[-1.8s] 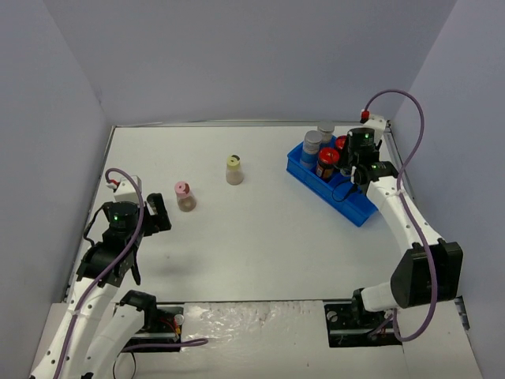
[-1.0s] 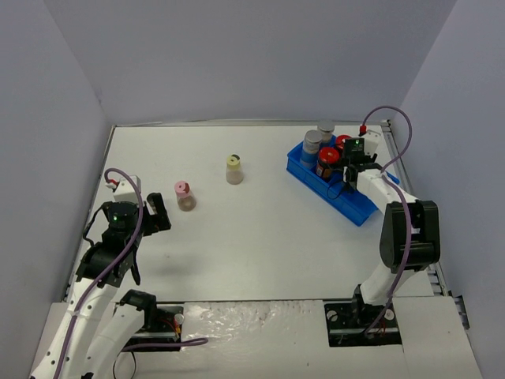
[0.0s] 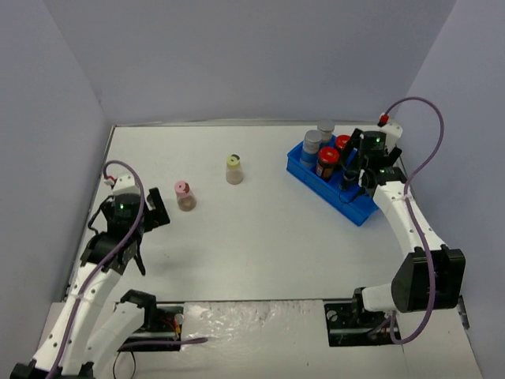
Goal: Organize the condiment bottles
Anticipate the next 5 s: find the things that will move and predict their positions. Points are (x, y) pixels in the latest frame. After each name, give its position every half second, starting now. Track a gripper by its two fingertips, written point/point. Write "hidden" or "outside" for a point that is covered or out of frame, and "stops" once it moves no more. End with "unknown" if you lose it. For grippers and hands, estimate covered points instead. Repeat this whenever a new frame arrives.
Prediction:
dark-lidded brown spice jar: (157, 208) (157, 208) (157, 208) (181, 208) (211, 207) (243, 207) (256, 207) (256, 207) (256, 207) (259, 208) (333, 167)
robot's left gripper: (132, 219)/(162, 210) (134, 206)/(160, 195) (150, 204)/(159, 199) (173, 205)/(183, 202) (242, 196)/(251, 197) (253, 202)/(266, 204) (232, 192)/(260, 195) (164, 220)/(194, 217) (155, 229)/(184, 225) (160, 226)/(190, 225) (160, 220)/(189, 219)
robot's right gripper: (349, 153)/(372, 164) (346, 155)/(373, 166) (337, 164)/(364, 172) (333, 168)/(361, 175) (331, 173)/(359, 179) (327, 179)/(355, 183) (301, 182)/(328, 180) (261, 199)/(285, 189) (244, 210)/(263, 199) (256, 206)/(264, 202) (331, 165)/(341, 166)

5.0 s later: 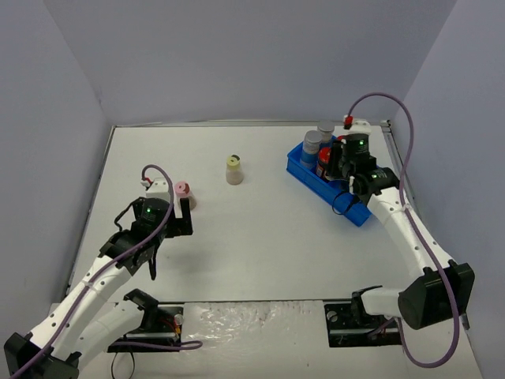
dark-lidded brown spice jar: (333, 167) (343, 174) (340, 179) (339, 183) (339, 183) (339, 183) hidden hidden hidden (339, 183) (339, 183)
yellow-capped shaker bottle: (234, 170) (234, 170) (234, 170) (234, 170) (234, 170) (234, 170) (234, 170) (234, 170) (287, 155) (364, 171) (378, 180)
robot's right gripper: (331, 165)/(341, 166) (343, 171)/(353, 174) (339, 175)/(348, 178) (330, 178)/(348, 183) (311, 159)/(338, 161) (246, 154)/(269, 142) (222, 166)/(242, 153) (226, 167)/(234, 162) (277, 155)/(288, 152) (377, 164)/(389, 170) (379, 171)/(389, 177)

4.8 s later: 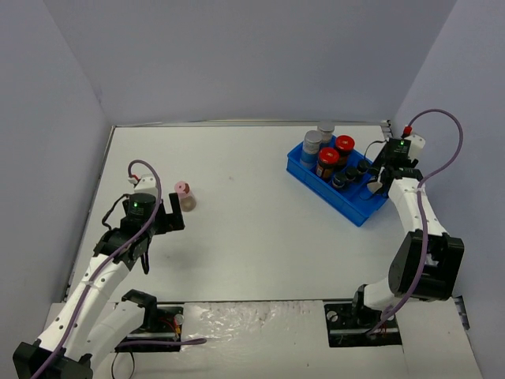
pink-capped shaker bottle: (185, 197) (185, 197) (185, 197) (185, 197) (185, 197) (191, 197) (237, 206) (255, 213) (258, 217) stops
robot's left gripper: (153, 219)/(181, 215) (152, 218)/(180, 215) (151, 218)/(180, 214) (157, 210)/(184, 203) (170, 186)/(194, 177) (181, 192)/(191, 188) (231, 195)/(241, 195) (250, 208)/(273, 214) (223, 197)/(251, 200) (149, 212)/(178, 206) (146, 222)/(175, 217)
robot's right gripper: (378, 171)/(389, 177) (380, 170)/(390, 176) (376, 170)/(392, 179) (382, 150)/(405, 166) (372, 138)/(396, 154) (360, 152)/(386, 165) (348, 154)/(375, 164) (334, 162)/(362, 166) (300, 177)/(327, 172) (253, 208)/(274, 193) (248, 222)/(262, 209)

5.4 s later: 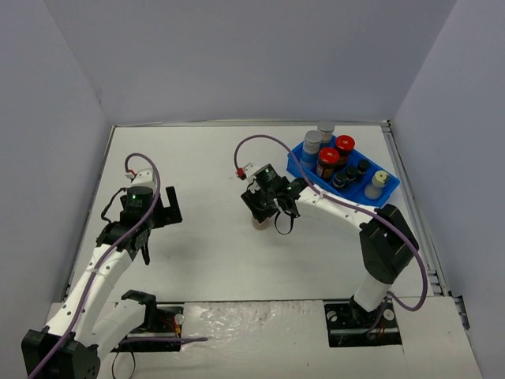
pink-capped shaker bottle: (261, 216) (334, 179) (365, 185) (365, 192) (365, 196) stops
robot's left gripper: (151, 214)/(178, 210) (151, 210)/(179, 205) (152, 210)/(179, 205) (153, 209)/(180, 204) (153, 209)/(180, 204) (152, 210)/(180, 205) (137, 204)/(167, 198) (126, 218)/(157, 211) (129, 223)/(159, 217) stops
robot's right gripper: (256, 215)/(264, 208) (329, 173)/(341, 174) (361, 178)/(373, 183) (362, 186)/(373, 191) (358, 189)/(371, 195) (356, 177)/(380, 190) (353, 154)/(385, 163) (363, 193)/(395, 199) (361, 203)/(392, 208) stops

